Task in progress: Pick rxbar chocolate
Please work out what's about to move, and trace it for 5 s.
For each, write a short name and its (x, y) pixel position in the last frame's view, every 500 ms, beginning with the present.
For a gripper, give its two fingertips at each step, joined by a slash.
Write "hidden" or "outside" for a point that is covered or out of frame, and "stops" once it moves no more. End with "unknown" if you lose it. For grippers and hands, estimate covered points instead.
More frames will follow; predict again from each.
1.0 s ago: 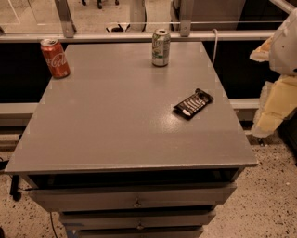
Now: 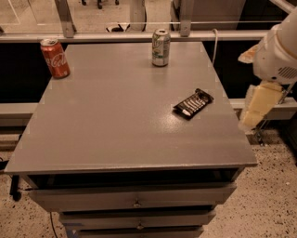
black chocolate RXBAR: (194, 104) (194, 104) (194, 104) (193, 101) (193, 101) (193, 100) (193, 96) (190, 96) (180, 106) (166, 103) (162, 95)
robot gripper: (245, 127)/(239, 59) (222, 120)/(220, 64) (200, 114)/(203, 69) (197, 112)/(200, 72) (197, 112)/(198, 75) (196, 108)/(196, 80) (194, 101)/(195, 86) (191, 99)/(191, 89) (185, 97)/(181, 93) (172, 95)/(168, 90) (169, 87)/(166, 82)

